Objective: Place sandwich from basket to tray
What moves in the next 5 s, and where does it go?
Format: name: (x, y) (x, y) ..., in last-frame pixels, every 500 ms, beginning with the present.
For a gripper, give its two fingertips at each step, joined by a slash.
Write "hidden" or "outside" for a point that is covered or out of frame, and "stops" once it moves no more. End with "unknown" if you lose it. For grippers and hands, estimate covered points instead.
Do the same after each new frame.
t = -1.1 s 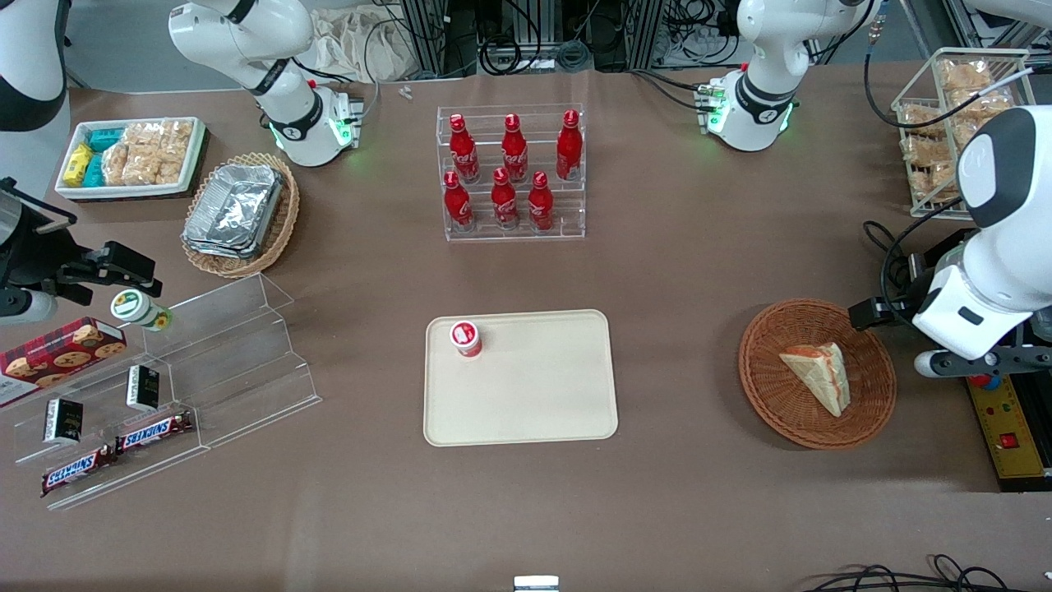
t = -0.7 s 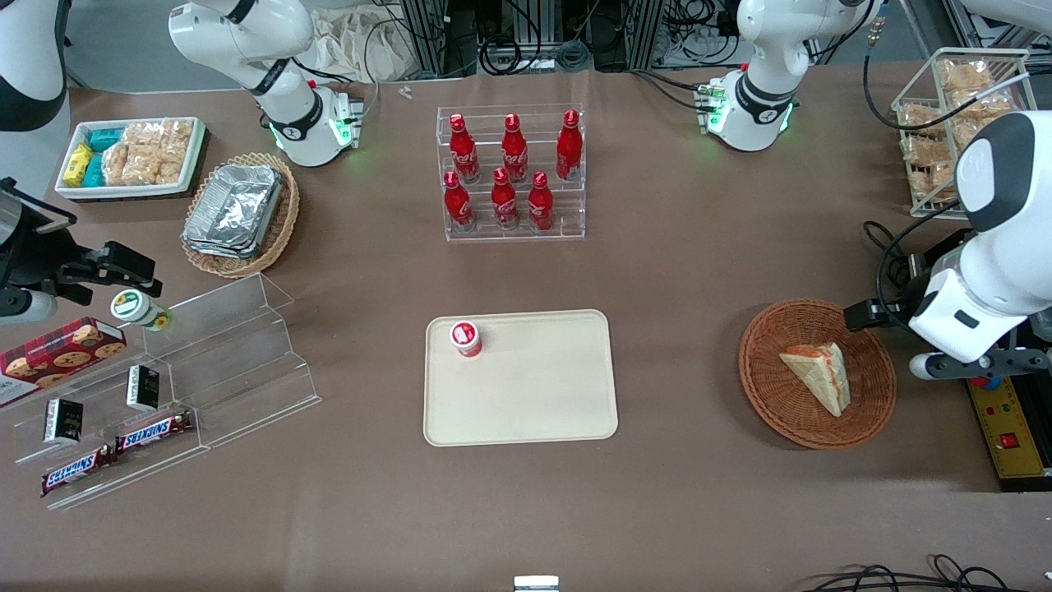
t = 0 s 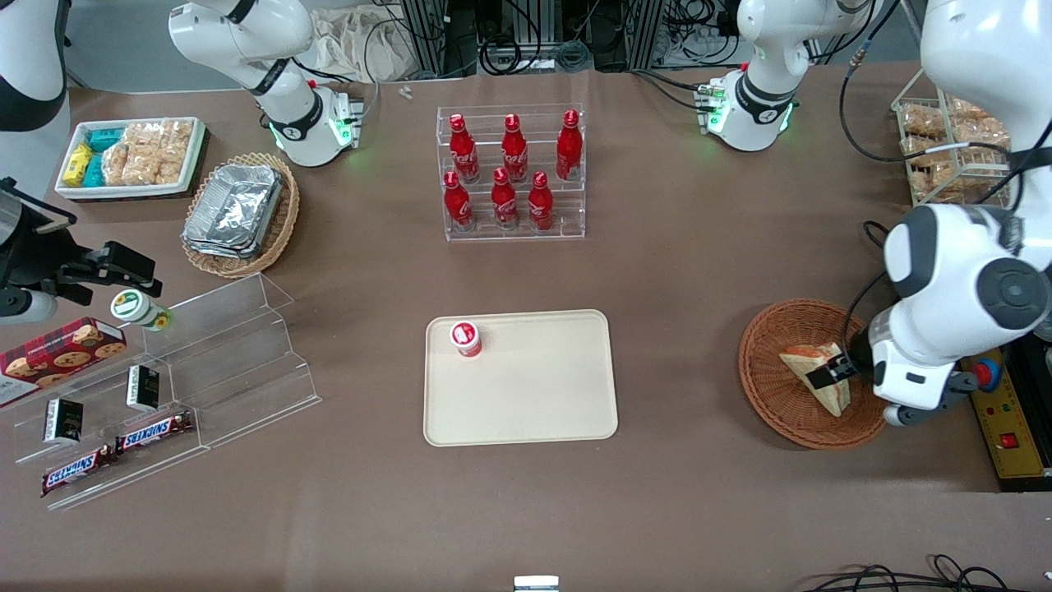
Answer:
triangular sandwich: (819, 375) (819, 375) (819, 375) (819, 375) (819, 375) (820, 380) (760, 370) (698, 360) (636, 371) (597, 376) (588, 377)
gripper: (816, 382)/(858, 358) (813, 386)/(851, 359) (810, 382)/(845, 356) (812, 385)/(844, 356) (809, 388)/(831, 363) (819, 383)/(826, 375) (822, 373)/(830, 368) (713, 353)/(722, 350) (611, 369)/(620, 368) (588, 365)/(596, 365) (586, 369)/(595, 368)

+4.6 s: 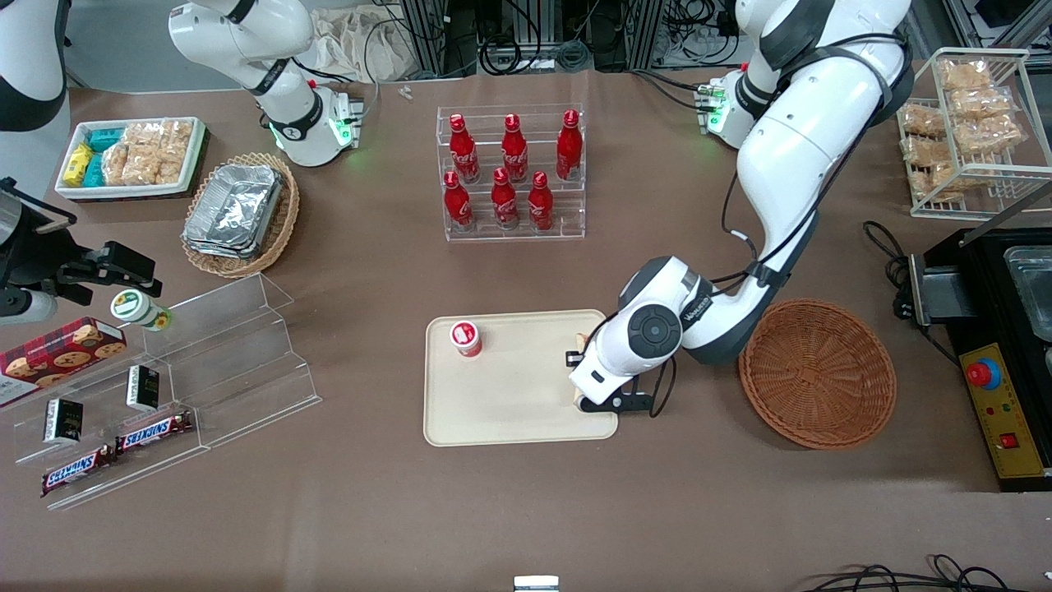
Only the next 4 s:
gripper: (587, 367)/(595, 366) (583, 370)/(598, 369) (587, 380)/(631, 376) (686, 359)/(739, 354) (797, 308)/(859, 308) (831, 294)/(892, 298) (826, 288)/(889, 292) (838, 274)/(900, 280) (836, 273)/(898, 280)

